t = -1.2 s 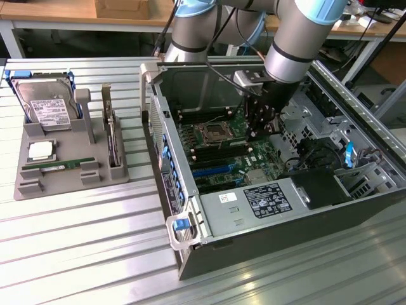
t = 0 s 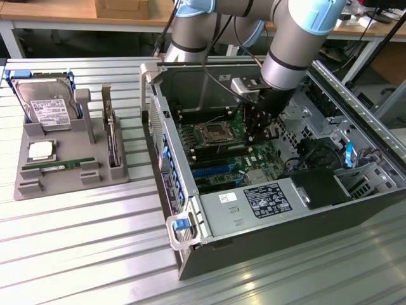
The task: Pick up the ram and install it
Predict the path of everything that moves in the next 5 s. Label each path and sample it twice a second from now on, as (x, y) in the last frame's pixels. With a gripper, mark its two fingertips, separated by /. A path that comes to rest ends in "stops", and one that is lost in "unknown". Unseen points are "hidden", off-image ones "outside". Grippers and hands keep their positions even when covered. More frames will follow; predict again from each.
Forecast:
green RAM stick: (242, 145) (239, 146) (235, 146) (232, 147) (230, 147) (228, 147) (226, 147) (224, 148) stops
gripper: (247, 142)/(247, 143) (243, 143)/(244, 144) (241, 144)/(241, 145) (238, 144)/(239, 146) (235, 145)/(236, 146) (236, 144)/(236, 145) (232, 144)/(233, 145) (229, 145)/(230, 146) stops

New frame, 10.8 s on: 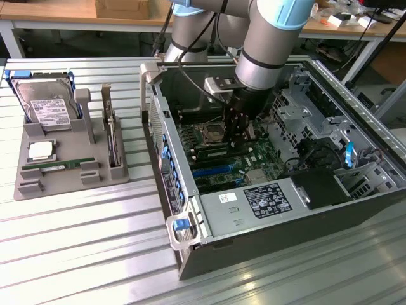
gripper: (226, 142)/(230, 150) (228, 138)/(231, 145) (236, 140)/(236, 141) (246, 139)/(246, 139) (253, 138)/(253, 138) (261, 135)/(261, 135) (267, 133)/(267, 133) (270, 130)/(270, 130) (270, 129)/(270, 129) (269, 129)/(269, 130) (260, 131)/(260, 131)

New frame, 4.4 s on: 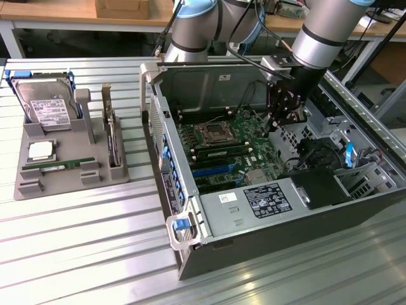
gripper: (270, 129)/(270, 130) (261, 131)/(261, 131) (254, 132)/(254, 132) (248, 135)/(248, 135) (249, 139)/(249, 139) (248, 143)/(248, 144) (246, 146)/(246, 146) (240, 143)/(240, 143) (223, 146)/(223, 146) (210, 149)/(210, 150) (207, 152)/(207, 153)

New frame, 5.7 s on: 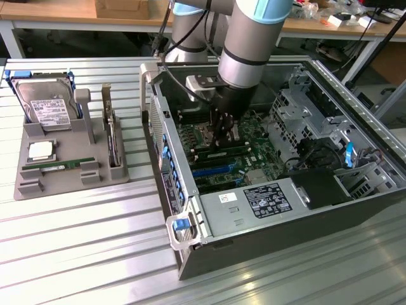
gripper: (214, 148)/(214, 148) (233, 145)/(233, 145) (249, 143)/(249, 143) (259, 140)/(259, 140) (264, 134)/(264, 134) stops

